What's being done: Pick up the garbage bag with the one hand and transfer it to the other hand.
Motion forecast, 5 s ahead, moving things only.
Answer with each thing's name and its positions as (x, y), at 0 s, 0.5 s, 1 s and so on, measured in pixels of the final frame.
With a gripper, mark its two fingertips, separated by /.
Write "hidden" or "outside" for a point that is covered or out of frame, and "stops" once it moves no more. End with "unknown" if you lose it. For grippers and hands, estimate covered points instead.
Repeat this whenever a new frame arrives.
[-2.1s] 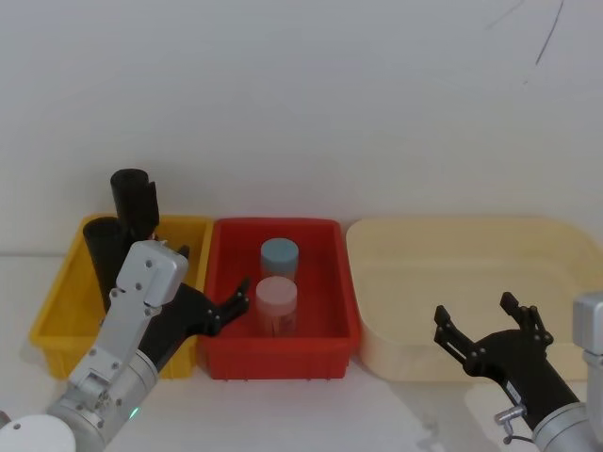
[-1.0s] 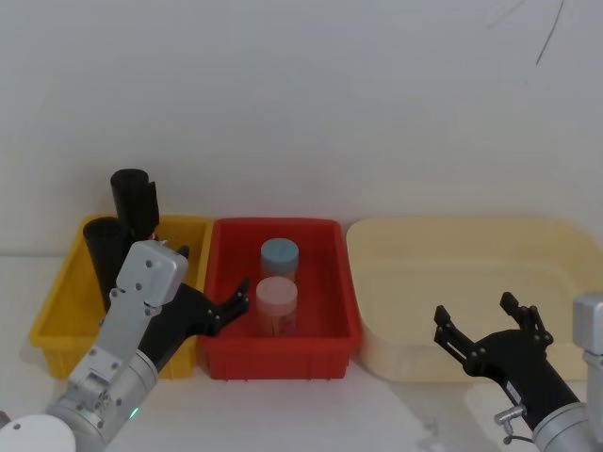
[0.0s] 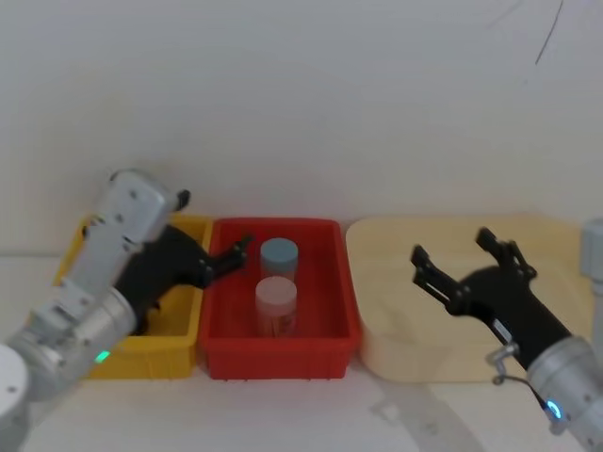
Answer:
robot's left gripper: (191, 193)/(248, 235) (90, 188)/(152, 228) (49, 200)/(113, 229) (68, 206)/(128, 226) (84, 219)/(141, 235) (100, 227)/(155, 243) (105, 229)/(158, 245) (106, 229)/(159, 246) (107, 230)/(160, 246) (106, 230)/(160, 246) (114, 231)/(153, 243)
robot's right gripper: (417, 251)/(480, 232) (319, 224)/(378, 200) (258, 236)/(315, 209) (255, 241)/(310, 216) (266, 256)/(319, 231) (278, 267)/(328, 242) (263, 280)/(312, 251) (249, 292)/(294, 261) (249, 299)/(293, 268) (250, 308)/(293, 277) (251, 311)/(286, 284)

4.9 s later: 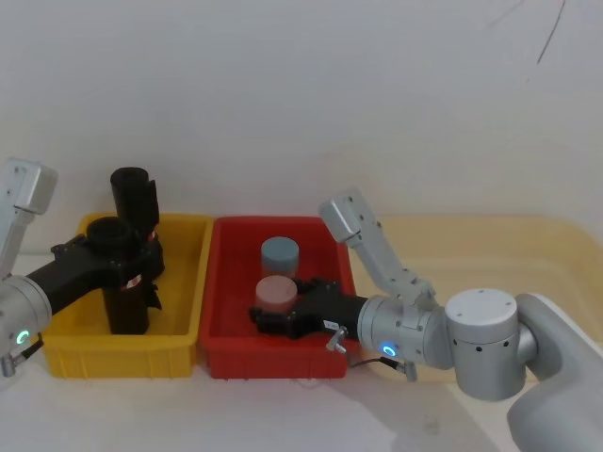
black garbage bag roll: (120, 276) (122, 259) (125, 241) (127, 224) (175, 139) (263, 95) (334, 103) (405, 112) (436, 116) (440, 117) (444, 119)
pink-lidded toothpick jar: (277, 308) (278, 294) (280, 281) (281, 267) (346, 200) (450, 168) (490, 224) (530, 281) (547, 304) stops
robot's left gripper: (112, 231)/(155, 244) (119, 233)/(147, 242) (120, 233)/(144, 240) (128, 178)/(151, 187) (179, 92)/(201, 104) (268, 47)/(288, 59) (366, 47)/(384, 58) (433, 63)/(450, 73) (452, 70)/(468, 81) (456, 72)/(473, 83) (458, 73)/(474, 84)
robot's right gripper: (250, 312)/(288, 283) (254, 309)/(281, 288) (254, 309)/(281, 288) (264, 264)/(292, 242) (333, 193)/(366, 170) (433, 163)/(472, 142) (529, 185)/(569, 167) (548, 213)/outside (535, 201)/(594, 172) (479, 152)/(536, 115) (424, 141)/(480, 98)

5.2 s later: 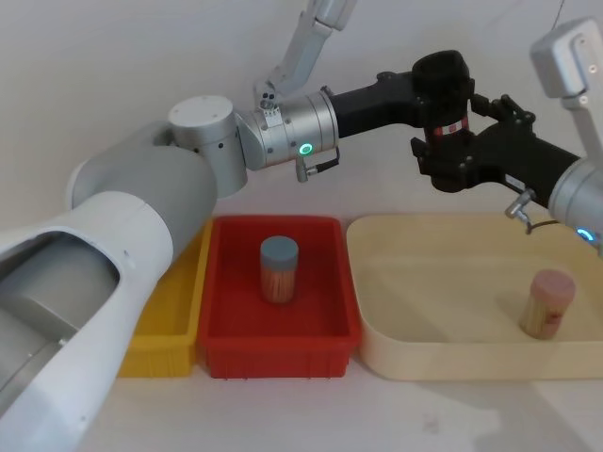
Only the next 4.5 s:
black garbage bag roll: (446, 120) (445, 120) (446, 121) (447, 119) (448, 119) (452, 120) (480, 127) (515, 221) (523, 266) (524, 289)
robot's left gripper: (458, 73)/(474, 84) (459, 72)/(475, 83) (458, 73)/(474, 84) (458, 73)/(474, 84) (458, 73)/(474, 84) (455, 70)/(480, 87) (447, 65)/(486, 92) stops
robot's right gripper: (414, 143)/(469, 100) (411, 142)/(466, 104) (415, 145)/(470, 111) (423, 140)/(459, 119) (428, 138)/(456, 122) (429, 139)/(457, 123) (458, 143)/(487, 130) (500, 157)/(543, 145) (514, 169)/(574, 157) (520, 173)/(580, 161)

